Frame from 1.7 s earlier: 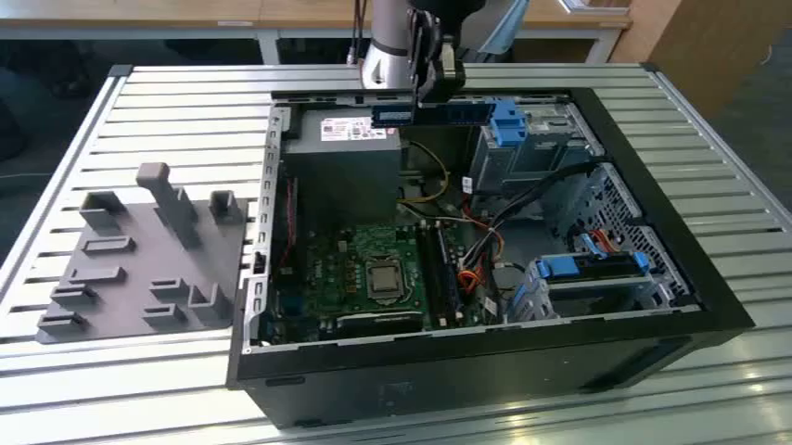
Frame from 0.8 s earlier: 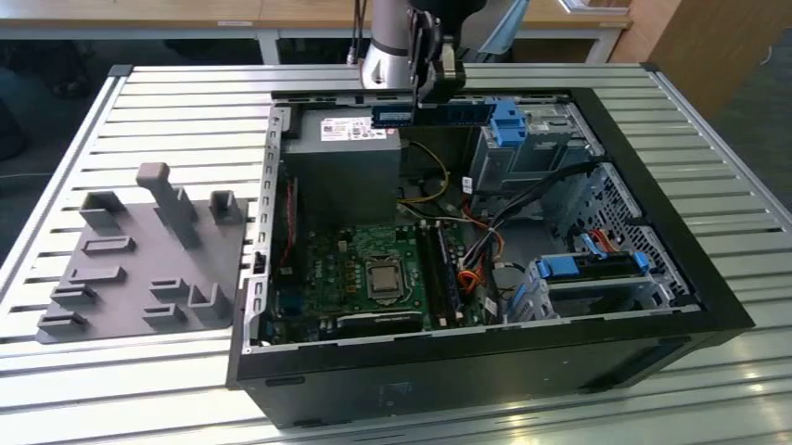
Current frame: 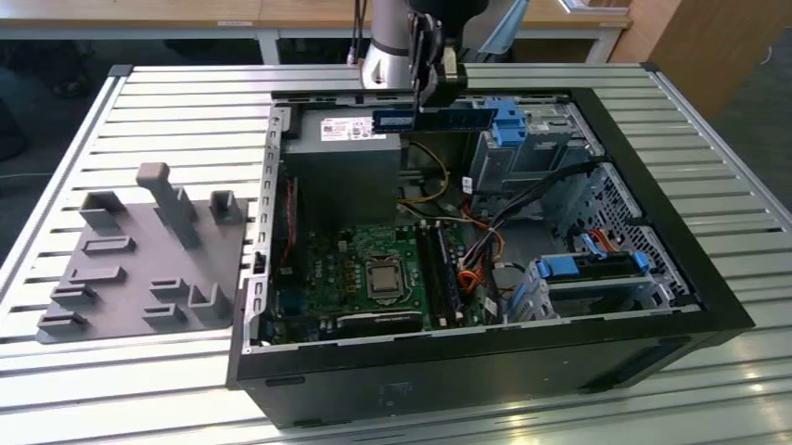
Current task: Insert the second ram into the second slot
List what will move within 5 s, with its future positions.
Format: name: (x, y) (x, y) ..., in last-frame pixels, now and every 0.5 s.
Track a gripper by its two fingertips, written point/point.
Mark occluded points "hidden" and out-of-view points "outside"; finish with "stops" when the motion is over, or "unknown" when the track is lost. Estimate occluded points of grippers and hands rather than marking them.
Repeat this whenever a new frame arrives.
blue RAM stick: (434, 121) (436, 127) (437, 132) (438, 139) (440, 146) (441, 153) (441, 156) (441, 159) stops
gripper: (423, 124)/(424, 126) (424, 129)/(425, 132) (426, 135)/(427, 137) (427, 142)/(428, 145) (429, 151)/(430, 154) (430, 156)/(431, 159) (430, 160)/(431, 163) stops

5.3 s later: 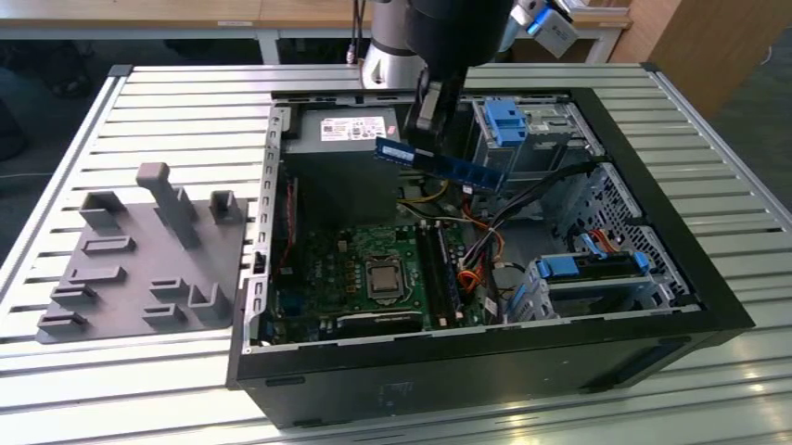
blue RAM stick: (441, 164) (440, 165) (439, 167) (438, 168) (437, 170) (436, 172) (436, 174) (435, 176) stops

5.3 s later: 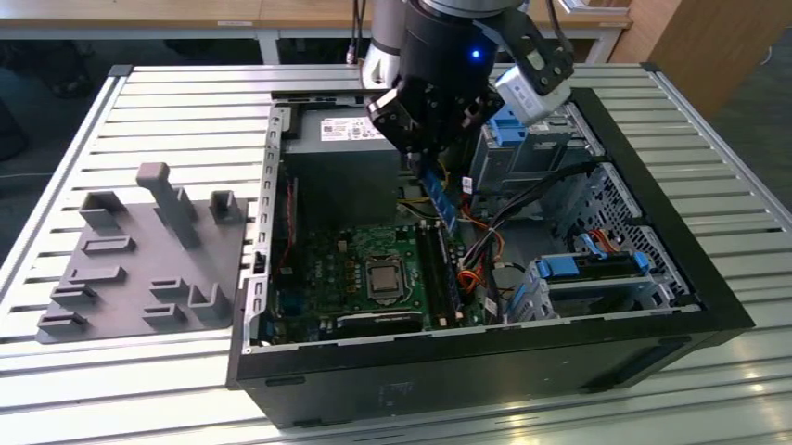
blue RAM stick: (432, 180) (430, 182) (429, 185) (430, 191) (432, 198) (434, 204) (436, 210) (437, 214) (439, 219) (440, 223) (440, 228)
gripper: (426, 172)/(423, 173) (426, 173)/(423, 174) (426, 176)/(423, 176) (427, 181)/(423, 181) (430, 186)/(426, 186) (431, 191)/(427, 191) (435, 197)/(431, 197) (441, 201)/(437, 201) (441, 207)/(437, 207) stops

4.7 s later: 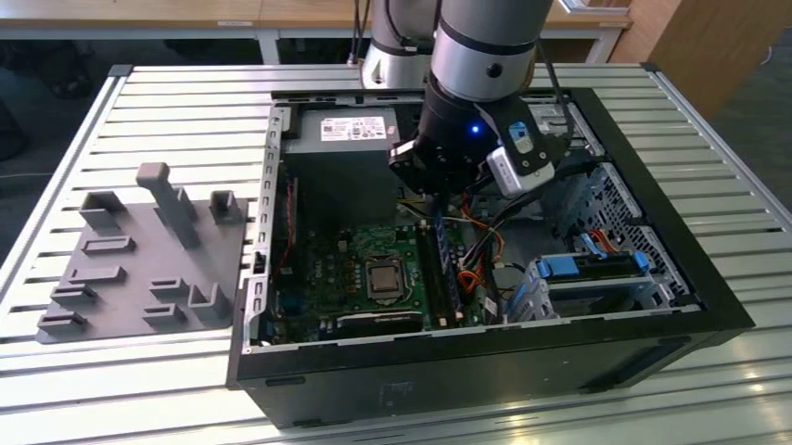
blue RAM stick: (441, 225) (439, 230) (437, 236) (438, 240) (439, 244) (438, 249) (438, 251) (438, 253) (439, 259) stops
gripper: (440, 211)/(436, 211) (439, 214)/(435, 215) (438, 220)/(434, 220) (437, 225)/(434, 225) (438, 231)/(435, 231) (437, 236)/(434, 236) (436, 239)/(433, 239) (436, 240)/(433, 240) (437, 246)/(433, 246) stops

